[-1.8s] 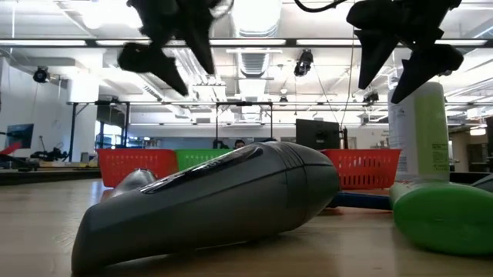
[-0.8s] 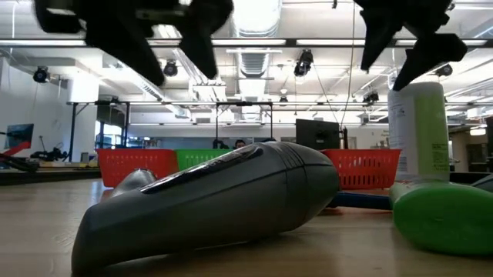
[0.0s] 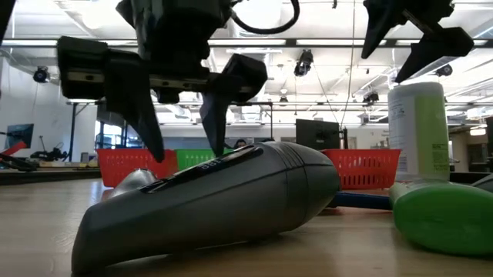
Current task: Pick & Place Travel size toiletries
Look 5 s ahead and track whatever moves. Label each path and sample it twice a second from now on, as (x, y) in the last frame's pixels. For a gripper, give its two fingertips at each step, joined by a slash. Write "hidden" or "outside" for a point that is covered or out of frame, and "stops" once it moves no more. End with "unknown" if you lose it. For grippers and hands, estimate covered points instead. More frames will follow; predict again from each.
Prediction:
small light green bottle: hidden hidden hidden hidden hidden hidden (218, 127) (219, 138) hidden hidden hidden
dark blue tube: (134, 192) (134, 192) (134, 192) (134, 192) (86, 198) (74, 200) stops
robot's left gripper: (219, 152)/(166, 157) (220, 179)/(171, 183) (212, 180)/(177, 183) (207, 189)/(173, 190) (209, 200)/(165, 201) (214, 163)/(188, 163) (210, 129)/(213, 125) (204, 143)/(219, 139) (199, 140)/(220, 135) (170, 88)/(147, 73) (106, 133)/(43, 124)
robot's right gripper: (365, 60)/(397, 82) (366, 61)/(398, 84) (366, 64)/(399, 86) (365, 64)/(398, 86) (364, 64)/(397, 86) (365, 64)/(397, 86) (363, 65)/(395, 85) (361, 65)/(392, 85) (361, 65)/(391, 84) (356, 51)/(379, 78) (349, 55)/(373, 88)

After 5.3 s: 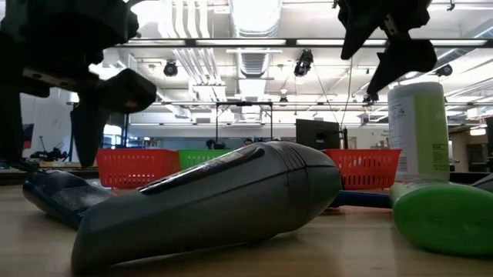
dark blue tube: (74, 200) (74, 200) (76, 200) (80, 199) (81, 199) (83, 199) (84, 199) (82, 199) (110, 164) (147, 119) (217, 41)
robot's left gripper: (88, 162)/(20, 158) (94, 157)/(25, 153) (90, 184)/(19, 186) (73, 195)/(27, 199) (90, 188)/(27, 191) (87, 186)/(39, 188) (82, 190)/(36, 192) (88, 189)/(30, 192) (78, 190)/(29, 191) (131, 121)/(105, 119) (199, 45)/(195, 41)
robot's right gripper: (345, 61)/(369, 93) (344, 53)/(365, 87) (343, 54)/(365, 88) (343, 54)/(365, 88) (342, 55)/(366, 88) (342, 54)/(366, 88) (342, 54)/(366, 88) (341, 54)/(366, 88) (341, 54)/(367, 88) outside/(326, 50) outside/(304, 40)

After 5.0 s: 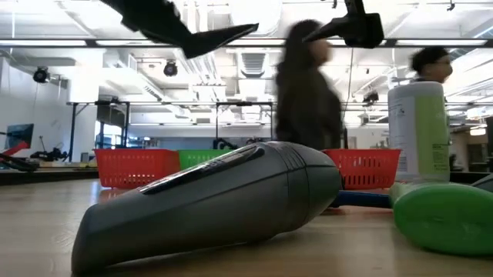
dark blue tube: (217, 41) (237, 30) (252, 19) (253, 18) (258, 30) (276, 56) (289, 81) (280, 105) (275, 133) hidden hidden
robot's left gripper: (199, 45)/(195, 41) (222, 39)/(221, 35) (230, 28)/(230, 23) (231, 28)/(230, 24) (230, 31)/(228, 25) (190, 75)/(188, 74) (169, 64)/(169, 61) (164, 72)/(163, 71) (157, 78)/(155, 79) (156, 80)/(153, 82) (159, 78)/(156, 79)
robot's right gripper: outside/(304, 40) outside/(297, 37) (279, 3)/(291, 31) (277, 3)/(281, 13) (279, 10)/(279, 11) (298, 51)/(298, 51) (287, 68)/(287, 68) (286, 92)/(286, 92) (271, 119)/(271, 119) (267, 136)/(270, 135) (255, 103)/(270, 105)

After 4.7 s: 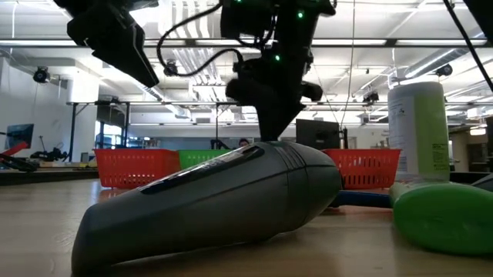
small pale toiletry bottle: (410, 195) (410, 195) (410, 195) (401, 191) (357, 171) (312, 150) (277, 133) hidden hidden hidden hidden
robot's left gripper: (156, 80)/(153, 82) (161, 77)/(155, 75) (161, 77)/(154, 75) (159, 78)/(151, 76) (157, 82)/(148, 81) (158, 72)/(150, 70) (154, 48)/(151, 42) (150, 55)/(145, 49) (149, 57)/(143, 51) stops
robot's right gripper: (265, 140)/(273, 138) (271, 80)/(285, 85) (292, 115)/(300, 128) (299, 184)/(309, 181) (304, 205)/(312, 201) (296, 106)/(307, 112) (267, 143)/(283, 149) (268, 113)/(297, 126) (398, 122)/(364, 140) (363, 193)/(338, 191) (356, 219)/(337, 214)

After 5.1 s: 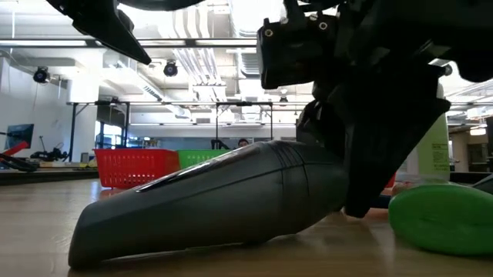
blue razor: (351, 199) (351, 199) (351, 199) (351, 199) (351, 199) (351, 199) (354, 199) (294, 106) (245, 46) hidden hidden
green oval bottle: (448, 219) (444, 218) (443, 218) (442, 217) (440, 216) (437, 213) (441, 214) stops
robot's left gripper: (148, 59)/(142, 54) (148, 59)/(142, 54) (148, 60)/(142, 54) (147, 64)/(140, 59) (147, 64)/(140, 59) (145, 67)/(139, 63) (145, 67)/(139, 63) (157, 47)/(154, 34) outside outside outside
robot's right gripper: (359, 215)/(340, 210) (357, 208)/(336, 202) (357, 203)/(335, 199) (349, 200)/(331, 197) (389, 216)/(362, 207) (401, 214)/(381, 208) (388, 210)/(385, 210) (298, 102)/(299, 103) (223, 9)/(224, 11) outside outside

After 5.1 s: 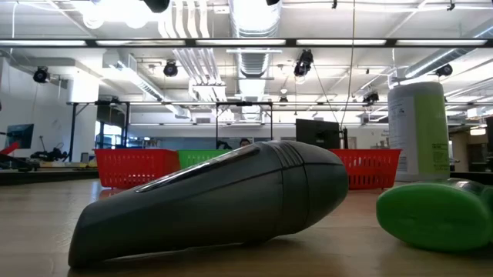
blue razor: hidden hidden hidden hidden (181, 35) (150, 111) (152, 144) hidden hidden hidden hidden
robot's left gripper: outside outside outside outside (179, 37)/(180, 34) (150, 122)/(153, 120) (147, 153)/(151, 151) (148, 142)/(161, 135) (161, 60)/(158, 41) (146, 63)/(140, 43) (147, 63)/(141, 42)
robot's right gripper: outside outside outside outside outside/(248, 28) (240, 14)/(268, 45) (243, 17)/(268, 44) (242, 17)/(270, 47) (291, 15)/(289, 55) (365, 35)/(289, 82) (324, 110)/(256, 134)

